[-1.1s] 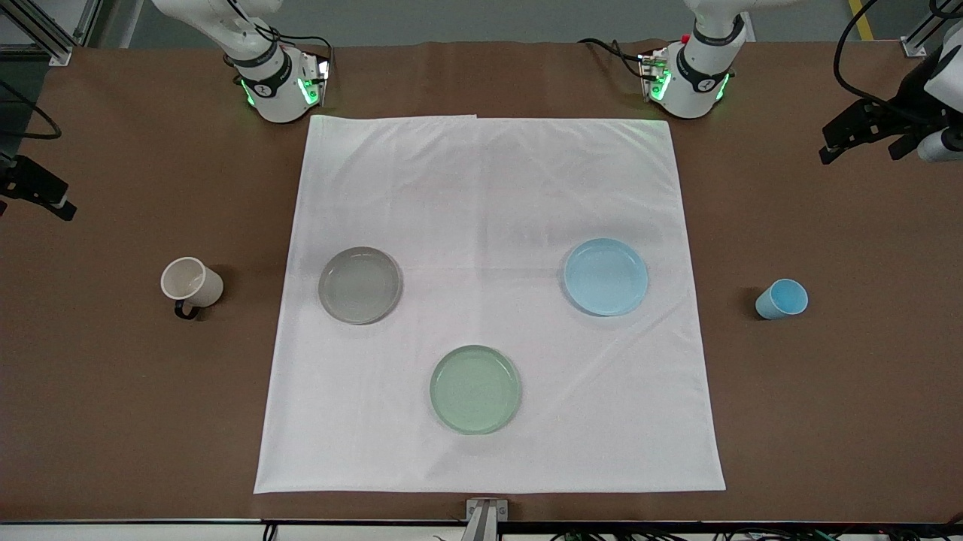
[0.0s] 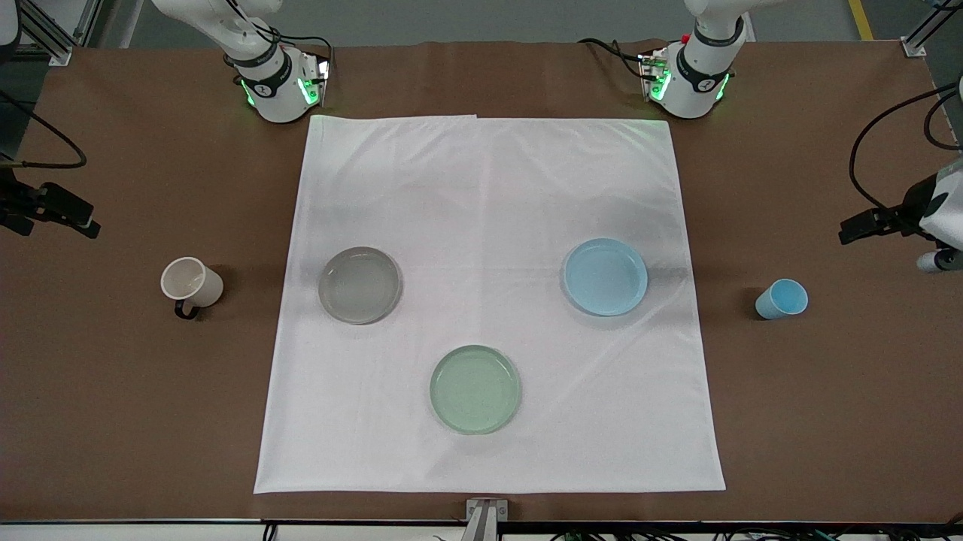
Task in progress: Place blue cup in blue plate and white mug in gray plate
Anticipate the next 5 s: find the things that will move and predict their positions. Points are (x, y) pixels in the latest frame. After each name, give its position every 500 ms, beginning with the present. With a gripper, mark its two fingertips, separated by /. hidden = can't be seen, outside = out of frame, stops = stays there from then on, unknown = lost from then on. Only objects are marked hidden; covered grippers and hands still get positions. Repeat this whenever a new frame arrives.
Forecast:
blue cup: (781, 299) (781, 299) (780, 299) (779, 299) (718, 290) (629, 268) (599, 260) stops
white mug with black handle: (191, 284) (191, 284) (191, 284) (191, 284) (191, 284) (191, 284) (191, 284) (198, 283) (244, 277) (295, 272) (340, 270)
robot's left gripper: (843, 241)/(898, 233) (814, 275)/(854, 268) (791, 296)/(818, 291) (796, 296)/(798, 296) (735, 286)/(736, 286) (641, 261)/(642, 260) (612, 255)/(618, 253) (639, 289)/(675, 278) (777, 307)/(834, 295) (821, 247)/(887, 238) (824, 189)/(886, 179)
robot's right gripper: (34, 231)/(96, 233) (75, 268)/(128, 272) (131, 309)/(175, 311) (144, 313)/(186, 315) (161, 310)/(192, 312) (168, 310)/(190, 311) (174, 310)/(186, 311) (180, 310)/(189, 310) (235, 306)/(244, 306) (313, 292)/(322, 293) (330, 299)/(338, 299)

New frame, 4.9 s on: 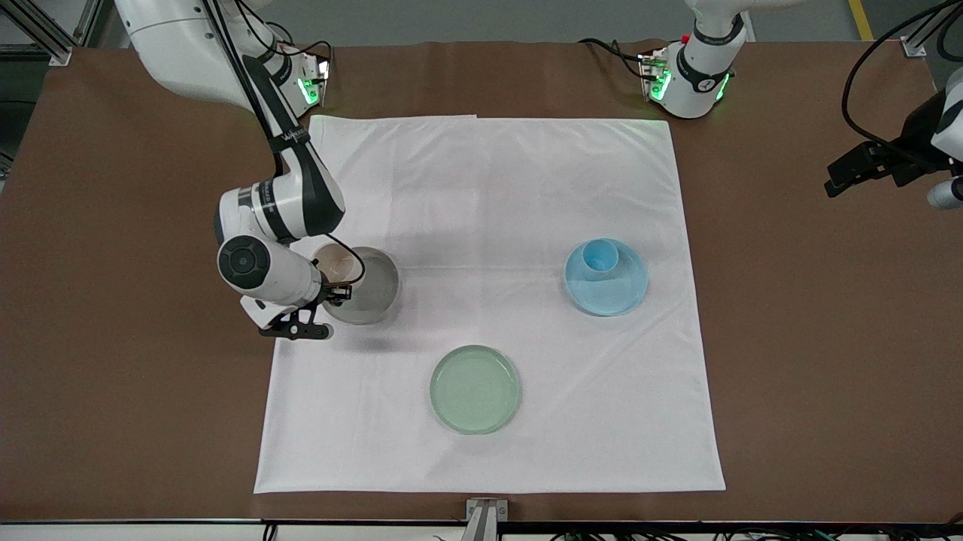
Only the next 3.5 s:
robot's left gripper: (830, 192)/(892, 183) (804, 181)/(867, 173) (811, 184)/(873, 175) stops
robot's right gripper: (328, 296)/(337, 297) (341, 304)/(349, 304) (336, 305)/(354, 305) (281, 279)/(325, 282) (169, 218)/(218, 224) (107, 201)/(159, 203) (44, 206)/(102, 207) outside/(66, 207)

